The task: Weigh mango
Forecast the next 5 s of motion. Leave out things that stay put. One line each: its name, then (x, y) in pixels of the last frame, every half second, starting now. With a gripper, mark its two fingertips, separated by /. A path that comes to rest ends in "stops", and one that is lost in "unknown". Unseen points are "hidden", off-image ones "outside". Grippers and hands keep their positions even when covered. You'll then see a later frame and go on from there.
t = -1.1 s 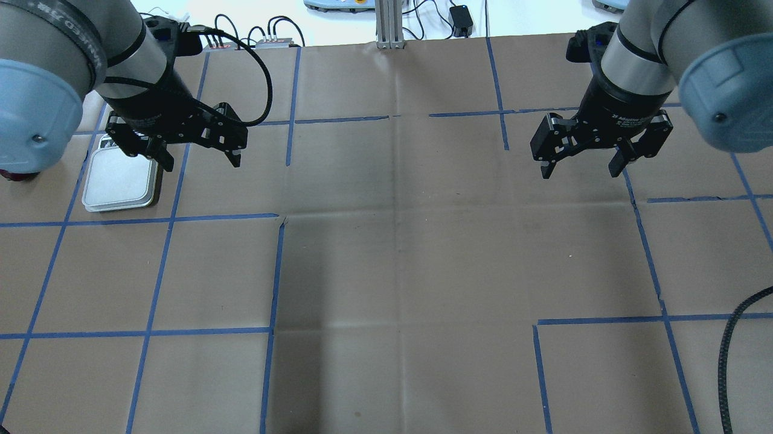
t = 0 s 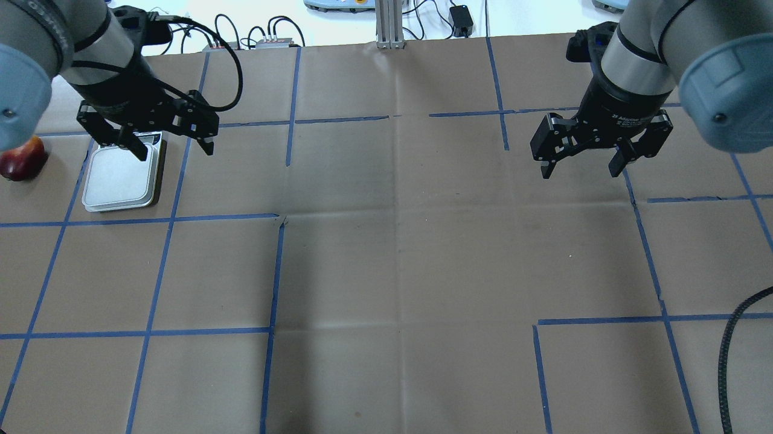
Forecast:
red mango: (23, 157) (23, 157) (23, 157) (23, 157) (23, 157) (23, 157) (20, 149) (16, 140) (30, 137) (85, 151) (106, 163)
robot's left gripper: (148, 156)/(208, 151) (27, 126)/(82, 120) outside outside outside/(21, 144) (10, 153)/(42, 153) (19, 157)/(45, 156) outside/(24, 143) (29, 133)/(55, 129) (87, 154)/(114, 149) (102, 161)/(128, 157)

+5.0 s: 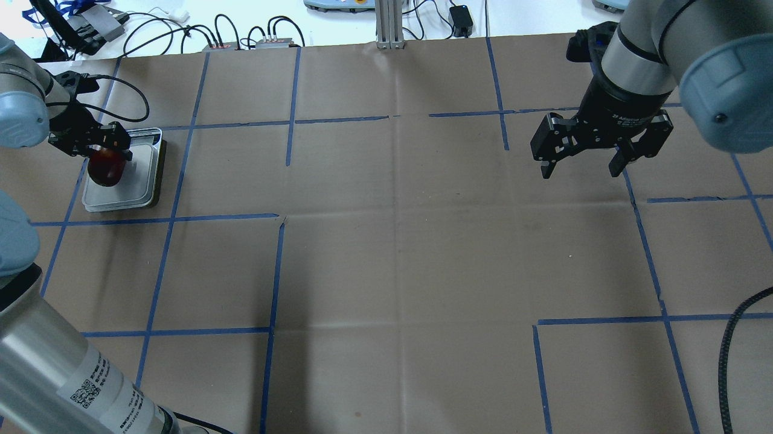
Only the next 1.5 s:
robot's left gripper: (102, 162)/(129, 158) (72, 141)/(113, 135) (57, 122)/(107, 111) (125, 116)/(180, 101)

